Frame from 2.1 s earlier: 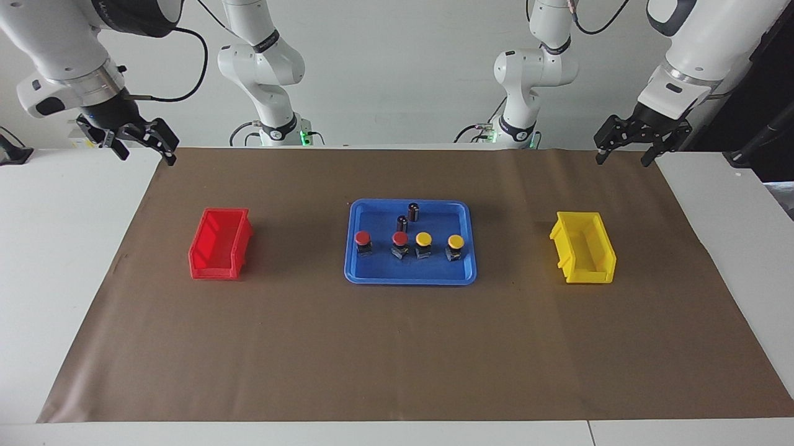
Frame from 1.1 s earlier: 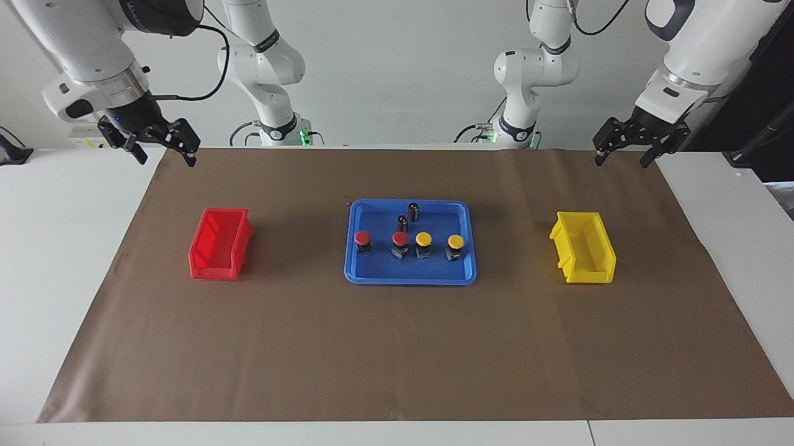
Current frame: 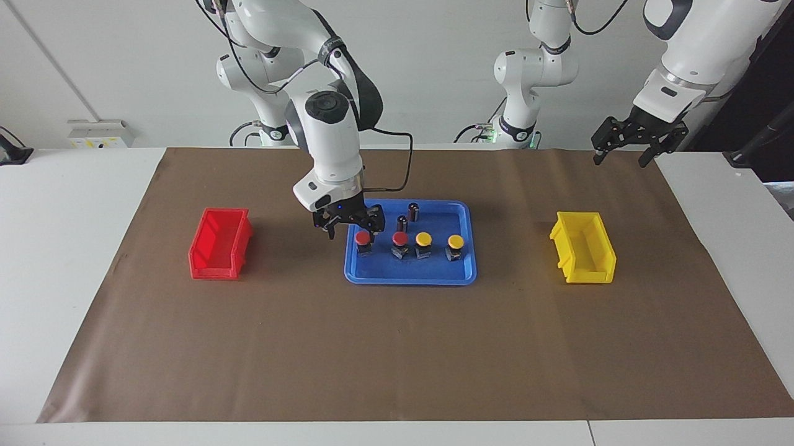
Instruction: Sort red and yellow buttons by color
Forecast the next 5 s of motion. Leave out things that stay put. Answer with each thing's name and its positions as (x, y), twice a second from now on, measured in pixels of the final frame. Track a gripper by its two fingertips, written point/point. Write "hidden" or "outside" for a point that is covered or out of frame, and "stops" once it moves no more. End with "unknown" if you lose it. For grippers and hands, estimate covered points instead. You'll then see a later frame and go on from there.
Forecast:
red push button: (362, 243) (362, 243) (362, 243) (362, 243) (341, 240) (273, 225) (211, 212) (214, 221) (220, 228) stops
yellow push button: (455, 247) (455, 247) (455, 247) (455, 247) (455, 247) (455, 247) (455, 247) (455, 247) (456, 245) (507, 233) (568, 224)
robot's left gripper: (599, 162)/(642, 163) (597, 160)/(639, 162) (593, 159)/(633, 161) (587, 165)/(627, 167) (578, 171)/(617, 171) (472, 208)/(504, 205) (454, 239)/(480, 235) (446, 242)/(471, 238) (446, 245)/(460, 243) (476, 225)/(491, 222) (576, 217)/(592, 216)
robot's right gripper: (333, 237)/(370, 240) (344, 236)/(378, 237) (349, 239)/(376, 240) (352, 241)/(371, 241) (351, 241)/(366, 241) (246, 217)/(264, 216) (192, 207)/(209, 205) (206, 221)/(221, 220) (212, 227)/(227, 226) (200, 225)/(227, 223) (231, 218)/(270, 215)

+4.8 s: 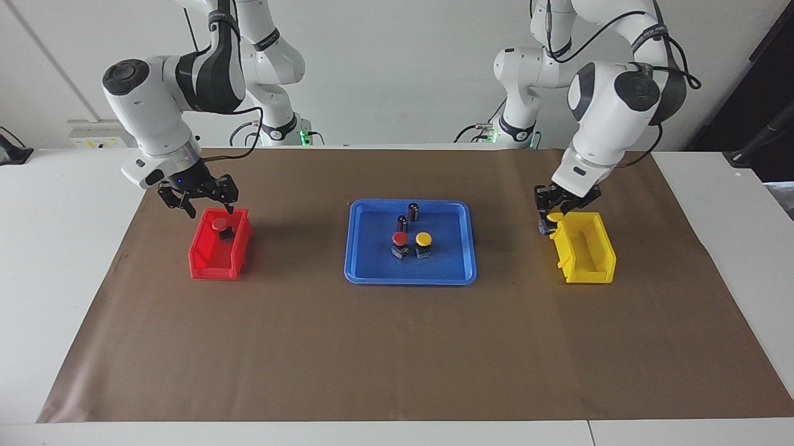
red push button: (399, 244) (399, 244) (399, 244) (399, 244) (399, 244) (399, 244) (388, 245) (309, 237) (196, 223) (206, 239) (214, 246)
yellow push button: (550, 223) (586, 225) (587, 233) (583, 237) stops
robot's left gripper: (535, 217)/(550, 216) (586, 217)/(601, 217) (583, 228)/(597, 228) (574, 233)/(588, 233) (572, 233)/(595, 233) (584, 206)/(621, 207) (610, 146)/(653, 148) (537, 190)/(577, 189) (428, 220)/(462, 216) (409, 243)/(441, 237) (412, 248)/(439, 242)
robot's right gripper: (193, 216)/(228, 213) (305, 225)/(344, 226) (378, 244)/(413, 248) (380, 245)/(411, 248) (382, 241)/(412, 244) (384, 239)/(411, 241) (388, 241)/(402, 243) (281, 224)/(299, 225) (180, 223)/(198, 221) (194, 236)/(210, 235) (202, 244)/(218, 242)

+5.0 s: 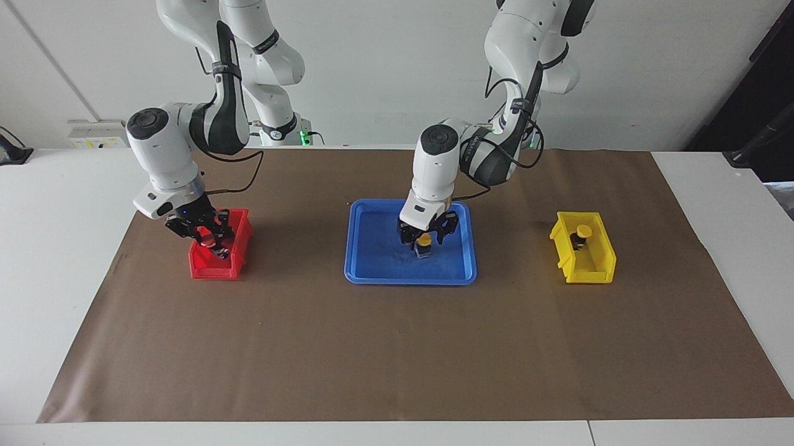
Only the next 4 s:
yellow push button: (423, 244) (429, 243) (524, 241) (587, 243) (591, 249) stops
robot's left gripper: (412, 248)/(438, 243) (423, 246)/(436, 243) (509, 238)/(525, 235) (597, 242)/(613, 241) (589, 250)/(604, 249) (589, 255)/(604, 254) (582, 255)/(602, 254) (583, 253)/(607, 252) (596, 224)/(636, 225)
robot's right gripper: (202, 244)/(218, 242) (203, 244)/(221, 242) (180, 232)/(214, 228) (146, 170)/(192, 170) (124, 151)/(171, 152) (123, 158)/(169, 160) stops

